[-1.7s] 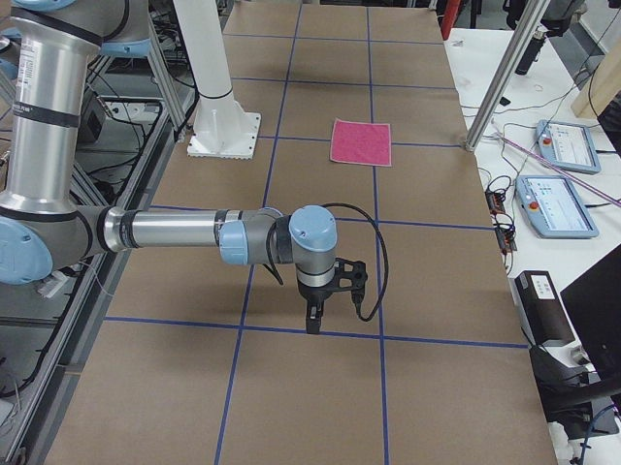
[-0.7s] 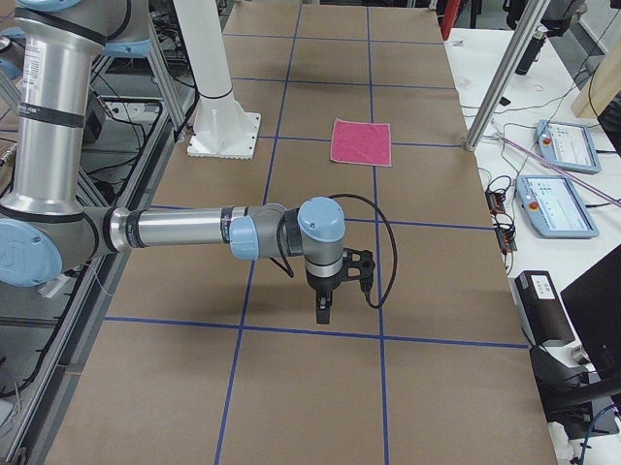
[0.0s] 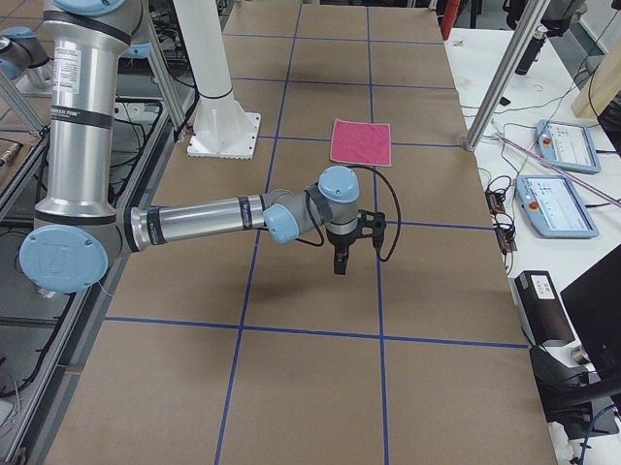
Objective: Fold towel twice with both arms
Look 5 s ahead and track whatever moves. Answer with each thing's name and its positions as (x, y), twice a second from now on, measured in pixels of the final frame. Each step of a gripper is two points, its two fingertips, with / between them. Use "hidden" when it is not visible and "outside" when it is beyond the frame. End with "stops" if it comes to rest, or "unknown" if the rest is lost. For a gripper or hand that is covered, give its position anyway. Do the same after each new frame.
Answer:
robot's left gripper: outside/(350, 5) (358, 25)/(353, 28) (352, 55)/(352, 59) (343, 79)/(347, 83) (335, 97)/(342, 101) (333, 115)/(342, 116) (335, 118)/(341, 119) stops
robot's right gripper: (346, 239)/(343, 267) (349, 198)/(343, 222) (346, 162)/(337, 183) (344, 145)/(332, 165) (345, 145)/(331, 162) (348, 142)/(333, 158) (347, 141)/(331, 157) (345, 141)/(330, 157) (345, 141)/(330, 157) (345, 141)/(330, 157) (339, 142)/(324, 159)

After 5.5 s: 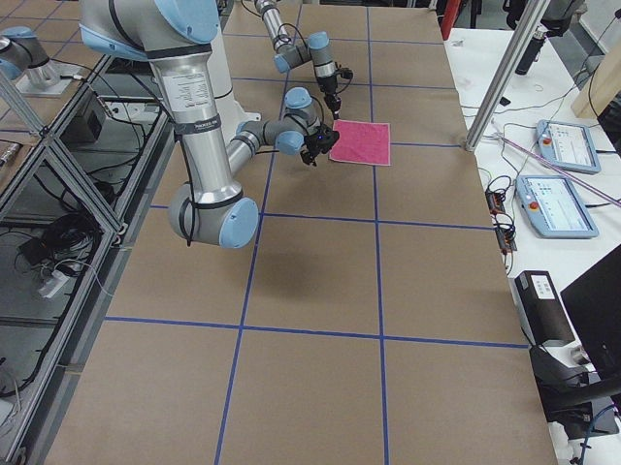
robot's left gripper: (338, 118)/(338, 118) (338, 118)/(338, 118) (338, 117)/(338, 117) (338, 117)/(338, 117) (338, 117)/(338, 117) (338, 117)/(338, 117) (338, 117)/(338, 117) (338, 117)/(338, 117) (338, 117)/(338, 117) (335, 115)/(335, 115) (327, 106)/(328, 106)
robot's right gripper: (329, 148)/(316, 164) (329, 155)/(319, 166) (330, 154)/(321, 162) (330, 154)/(323, 161) (331, 156)/(324, 162) (332, 155)/(326, 161) (332, 156)/(327, 160) (332, 156)/(328, 160) (332, 157)/(332, 157) (334, 150)/(334, 150) (328, 143)/(328, 143)

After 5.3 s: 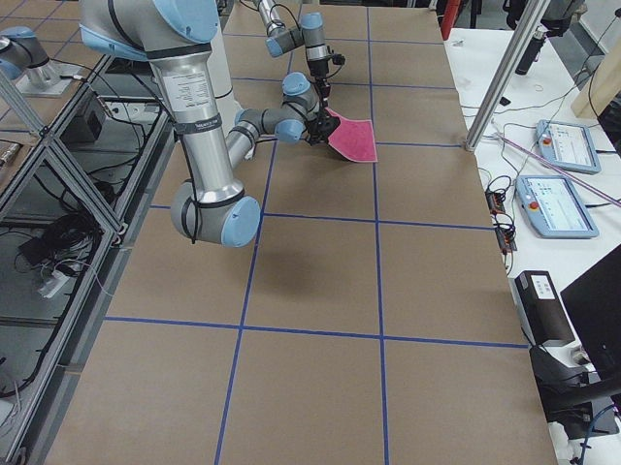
robot's left gripper: (326, 105)/(326, 105) (331, 107)/(331, 107) (345, 110)/(345, 110) (355, 108)/(356, 108) (361, 110)/(361, 110) (363, 110)/(363, 110) (364, 110)/(364, 110) (366, 111)/(366, 111) (366, 111)/(368, 112) (364, 106)/(373, 111) (361, 106)/(370, 110)
robot's right gripper: (327, 142)/(327, 142) (331, 149)/(331, 149) (340, 150)/(340, 150) (348, 150)/(348, 150) (355, 151)/(355, 151) (362, 151)/(362, 151) (364, 150)/(364, 150) (366, 150)/(366, 150) (367, 151)/(367, 151) (374, 145)/(371, 149) (382, 140)/(370, 156)

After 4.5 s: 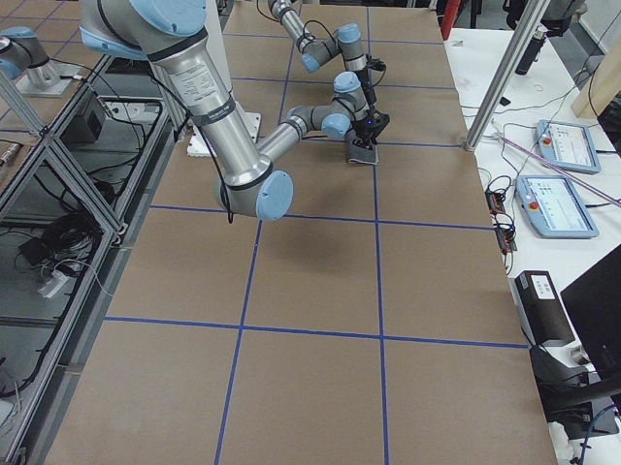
robot's left gripper: (364, 107)/(373, 111) (361, 106)/(370, 110) (355, 105)/(362, 109) (351, 106)/(357, 111) (348, 111)/(352, 115) (347, 113)/(351, 116) (349, 114)/(352, 117) stops
robot's right gripper: (374, 146)/(371, 149) (381, 140)/(370, 156) (379, 157)/(370, 175) (374, 166)/(370, 185) (370, 174)/(370, 194) stops

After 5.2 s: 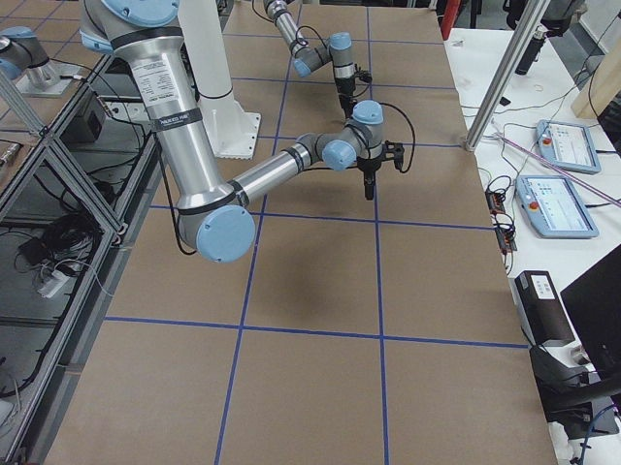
pink and grey towel: (362, 141) (362, 141) (362, 141) (362, 141) (362, 140) (361, 139) (360, 135) (358, 125) (357, 114) stops
robot's left gripper: (349, 118)/(353, 121) (349, 117)/(353, 120) (349, 118)/(352, 120) (350, 119)/(351, 120) (350, 119)/(351, 119) (349, 117)/(350, 117) (350, 110)/(350, 110) (354, 98)/(354, 98) (356, 88)/(356, 88) (356, 88)/(356, 88) (357, 94)/(357, 94)

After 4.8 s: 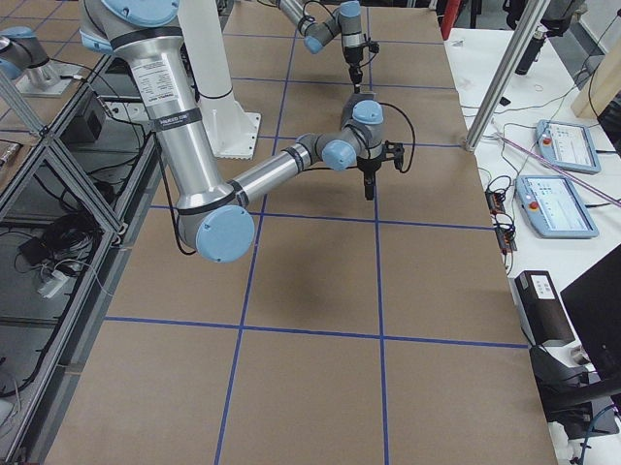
pink and grey towel: (357, 113) (356, 117) (354, 122) (354, 123) (355, 124) stops
robot's left gripper: (358, 90)/(358, 90) (353, 100)/(354, 100) (349, 108)/(349, 108) (351, 112)/(351, 112) (358, 115)/(358, 115) (363, 122)/(363, 122) (365, 123)/(367, 124) (363, 118)/(370, 125) (363, 110)/(369, 119) (357, 70)/(356, 82) (361, 35)/(356, 48)
robot's right gripper: (370, 178)/(370, 198) (370, 178)/(370, 199) (370, 178)/(370, 199) (370, 179)/(370, 199) (370, 179)/(370, 199) (370, 179)/(370, 199) (370, 179)/(370, 199) (370, 179)/(370, 199) (372, 184)/(372, 204) (374, 217)/(377, 241) (365, 264)/(374, 291)

